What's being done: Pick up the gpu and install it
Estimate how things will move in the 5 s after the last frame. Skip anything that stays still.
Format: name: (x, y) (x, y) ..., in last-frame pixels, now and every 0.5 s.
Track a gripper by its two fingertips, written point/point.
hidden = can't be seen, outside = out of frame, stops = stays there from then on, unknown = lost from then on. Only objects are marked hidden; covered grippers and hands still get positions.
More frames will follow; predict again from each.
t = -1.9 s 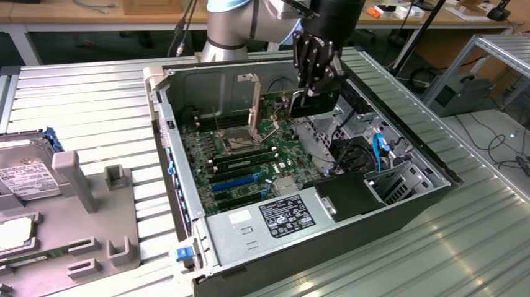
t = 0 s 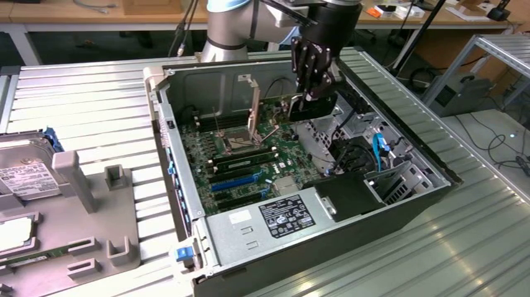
graphics card with metal bracket: (292, 110) (292, 111) (292, 112) (292, 113) (291, 114) (290, 115) (289, 116) (288, 117) (287, 118) stops
gripper: (300, 100)/(304, 107) (299, 101)/(304, 107) (299, 102)/(303, 108) (299, 103)/(303, 109) (298, 104)/(303, 110) (298, 105)/(302, 111) (298, 106)/(302, 112) (295, 108)/(300, 114) (294, 110)/(298, 116) stops

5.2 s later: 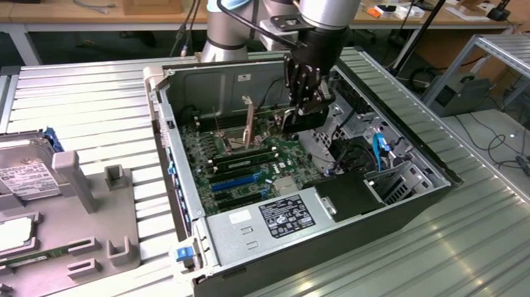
graphics card with metal bracket: (285, 122) (284, 124) (283, 125) (283, 126) (283, 127) (283, 127) (282, 128) (282, 129) (282, 130) (279, 131) (277, 133)
gripper: (293, 114)/(297, 120) (292, 115)/(296, 121) (291, 117)/(295, 123) (291, 118)/(295, 124) (291, 119)/(295, 125) (290, 120)/(294, 126) (290, 121)/(294, 127) (290, 122)/(293, 129) (289, 123)/(293, 130) (285, 125)/(289, 132) (284, 126)/(288, 132)

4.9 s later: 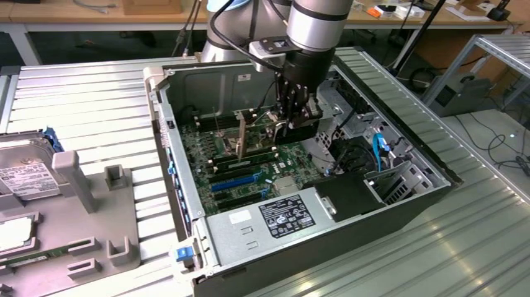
graphics card with metal bracket: (277, 133) (274, 134) (270, 135) (267, 137) (263, 140) (256, 145) (252, 148) (248, 151) (245, 153) (243, 155) (240, 157)
gripper: (284, 126)/(288, 132) (281, 127)/(285, 133) (276, 128)/(280, 134) (273, 129)/(277, 136) (269, 134)/(273, 141) (264, 137)/(268, 143) (258, 141)/(262, 148) (256, 145)/(259, 151) (254, 146)/(257, 153) (252, 148)/(255, 154) (249, 149)/(252, 156)

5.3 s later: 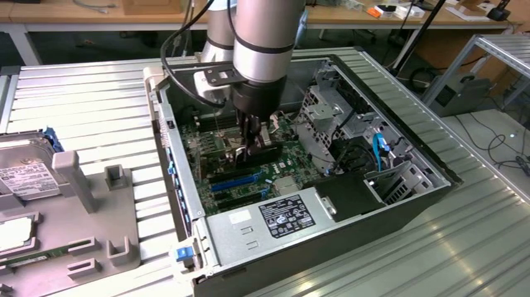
graphics card with metal bracket: (239, 158) (236, 161) (234, 163) (233, 165) (232, 166) (231, 167) stops
gripper: (245, 150)/(248, 157) (242, 152)/(246, 159) (240, 154)/(244, 162) (238, 157)/(241, 164) (237, 158)/(240, 166) (236, 159)/(239, 166) (234, 159)/(237, 166) (234, 160)/(237, 167) (234, 161)/(237, 168) stops

